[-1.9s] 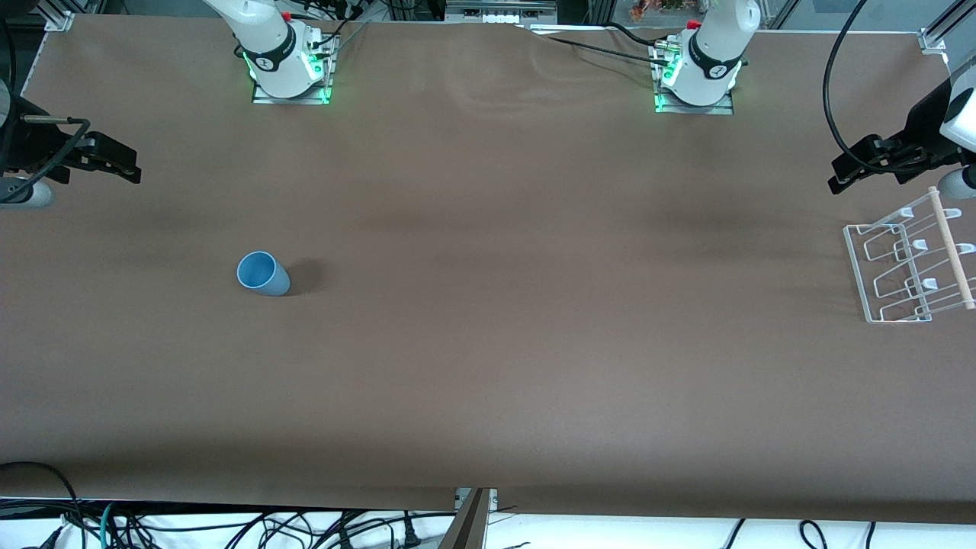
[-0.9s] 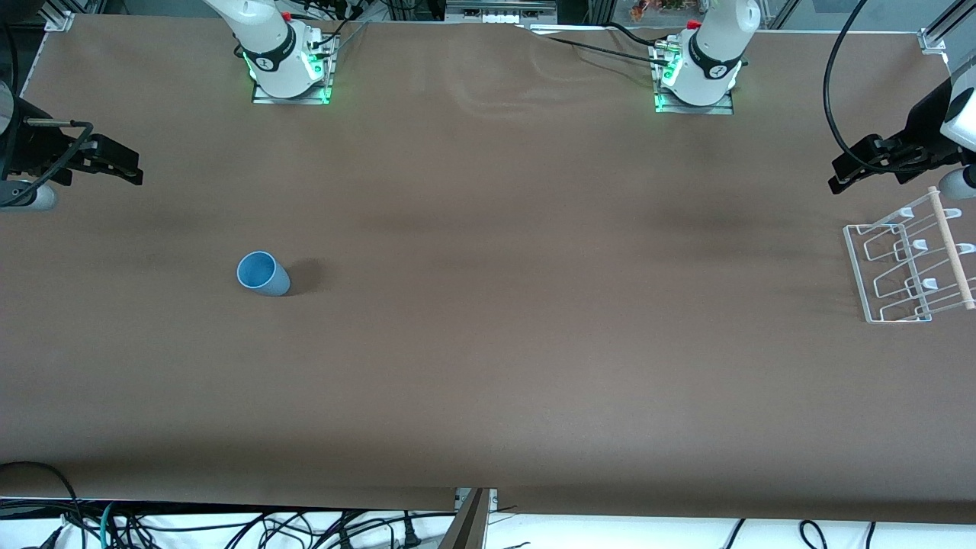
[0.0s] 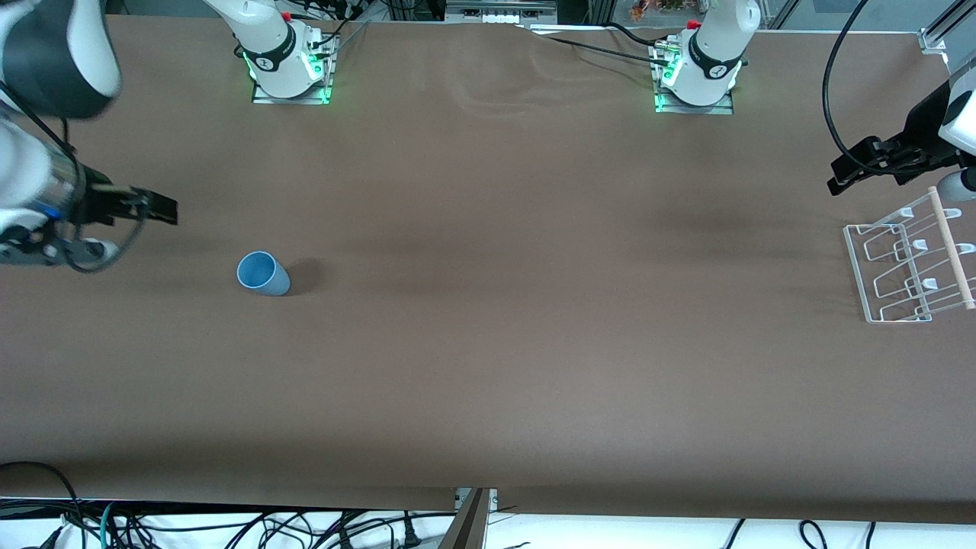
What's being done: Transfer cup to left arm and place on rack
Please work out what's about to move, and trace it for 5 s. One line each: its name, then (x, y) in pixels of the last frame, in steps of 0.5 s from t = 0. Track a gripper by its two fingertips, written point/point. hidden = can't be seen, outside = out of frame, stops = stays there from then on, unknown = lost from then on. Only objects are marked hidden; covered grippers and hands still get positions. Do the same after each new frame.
blue plastic cup: (264, 274) (264, 274) (264, 274) (264, 274) (263, 274) (261, 273) (279, 272) (308, 266) (342, 263) (377, 259) (408, 254)
robot's right gripper: (114, 220)/(173, 219) (175, 258)/(223, 257) (201, 266)/(245, 265) (212, 272)/(255, 271) (224, 276)/(257, 275) (241, 276)/(244, 276) (259, 274)/(261, 274) (290, 270)/(292, 270) (323, 267)/(325, 267) (361, 267)/(363, 267) (390, 261)/(392, 260)

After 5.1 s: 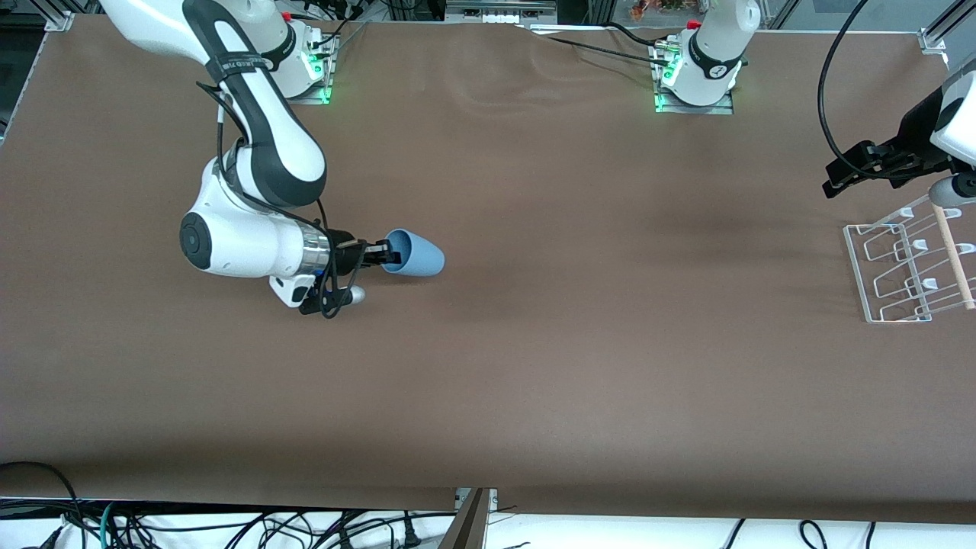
blue plastic cup: (413, 253) (434, 250) (454, 248) (464, 246) (476, 243) (481, 247) (488, 247) (490, 249) (498, 249) (504, 250) (512, 249)
robot's left gripper: (828, 192)/(889, 182) (826, 193)/(887, 184) (826, 193)/(887, 184) (826, 193)/(887, 184) (828, 193)/(888, 184) (821, 199)/(881, 190) (817, 201)/(877, 192) (813, 207)/(872, 198) (811, 206)/(870, 198) (807, 206)/(866, 198) (736, 203)/(794, 205)
robot's right gripper: (395, 259)/(397, 259) (424, 253)/(426, 253) (437, 252)/(439, 252) (448, 249)/(450, 249) (459, 246)/(461, 246) (465, 250)/(467, 250) (472, 249)/(474, 249) (474, 250)/(476, 250) (483, 248)/(485, 248) (490, 250)/(492, 250) (493, 251)/(495, 251)

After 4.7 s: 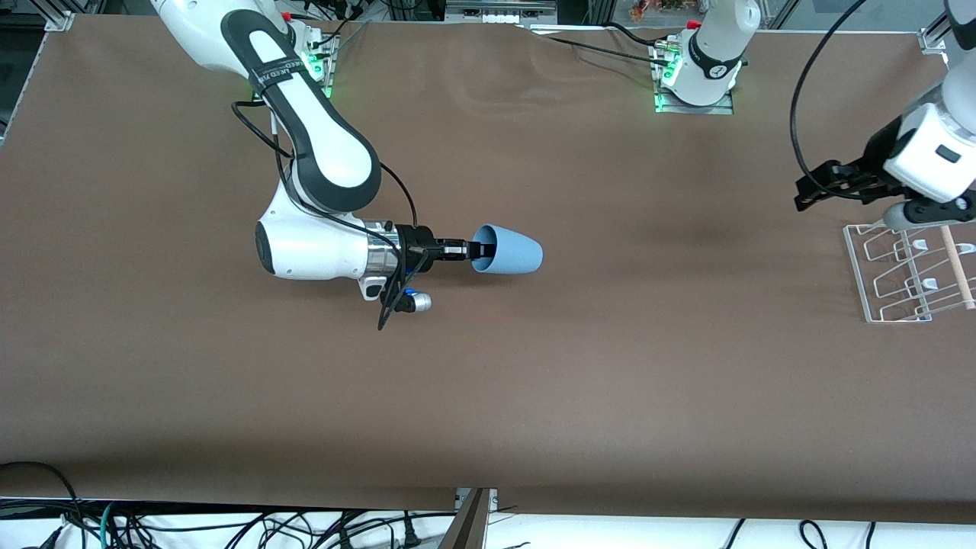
blue plastic cup: (506, 250) (515, 249) (524, 247) (532, 245) (536, 243) (539, 241) (541, 240) (540, 243) (540, 246) (570, 247) (602, 248)
robot's left gripper: (799, 205)/(859, 198) (697, 197)/(754, 205) (576, 202)/(622, 236) (557, 218)/(589, 261) (545, 221)/(573, 264) (541, 225)/(568, 268) (541, 226)/(568, 269) (540, 233)/(566, 275) (543, 241)/(562, 274) (560, 235)/(580, 268) (609, 233)/(633, 267)
robot's right gripper: (491, 250)/(493, 250) (497, 251)/(499, 251) (511, 247)/(513, 247) (516, 246)/(518, 246) (516, 246)/(518, 247) (522, 242)/(523, 242) (526, 239)/(527, 239) (525, 241)/(527, 241) (525, 244)/(526, 244) (528, 240)/(535, 240) (490, 243)/(516, 246)

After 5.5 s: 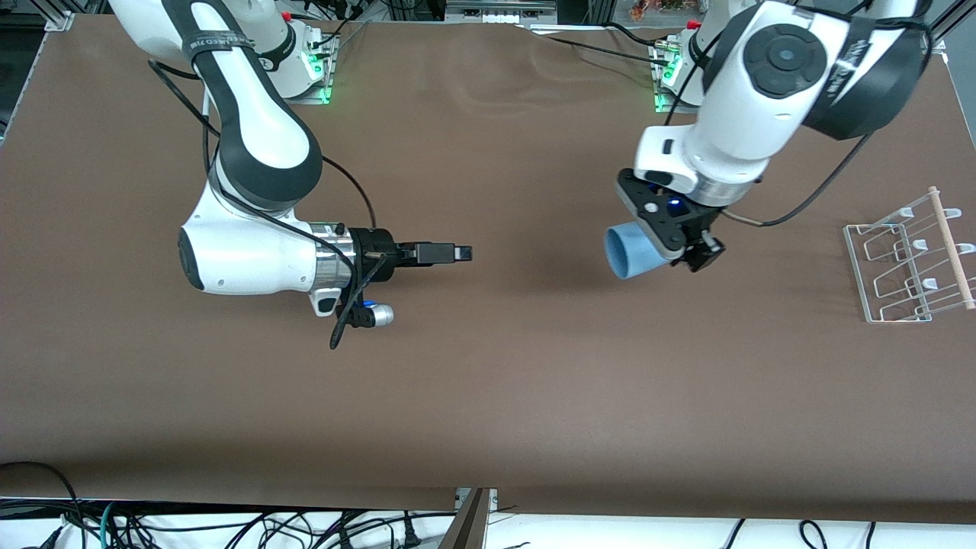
blue plastic cup: (642, 247) (729, 234) hidden hidden hidden (932, 195) (929, 200) (926, 206) (909, 215) (885, 224) (884, 226)
robot's left gripper: (651, 228)/(676, 262) (738, 208)/(765, 240) (832, 198)/(863, 225) (916, 187)/(949, 213) (953, 178)/outside (956, 168)/outside (939, 169)/(972, 188) (946, 181)/outside (940, 184)/(972, 203) (941, 183)/outside (948, 184)/outside
robot's right gripper: (438, 255)/(470, 254) (375, 267)/(417, 260) (249, 262)/(300, 258) (115, 213)/(176, 219) (60, 173)/(126, 179) stops

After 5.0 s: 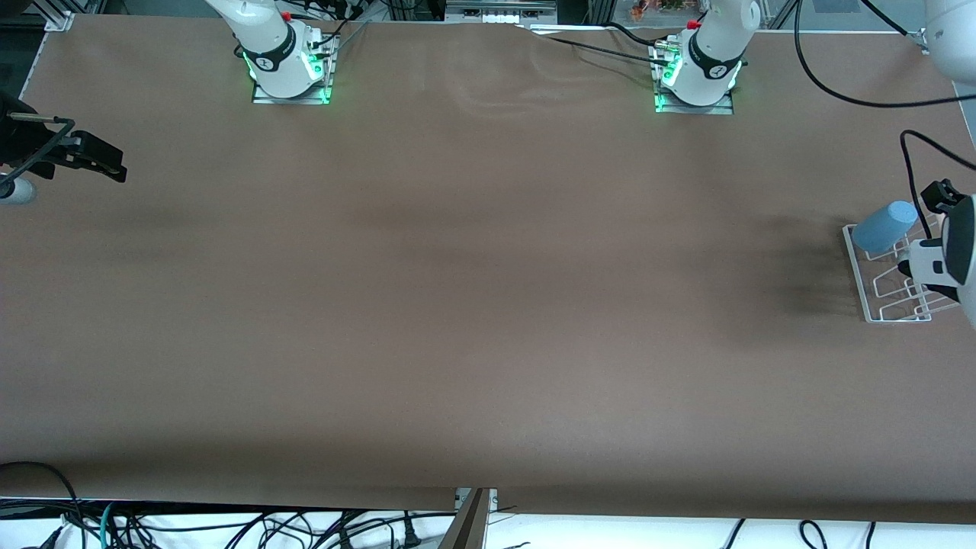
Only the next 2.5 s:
robot's left gripper: (947, 185)/outside (914, 199)/outside (854, 180)/(922, 209) (857, 173)/(931, 184) (868, 188)/(936, 194) (866, 203)/(930, 198)

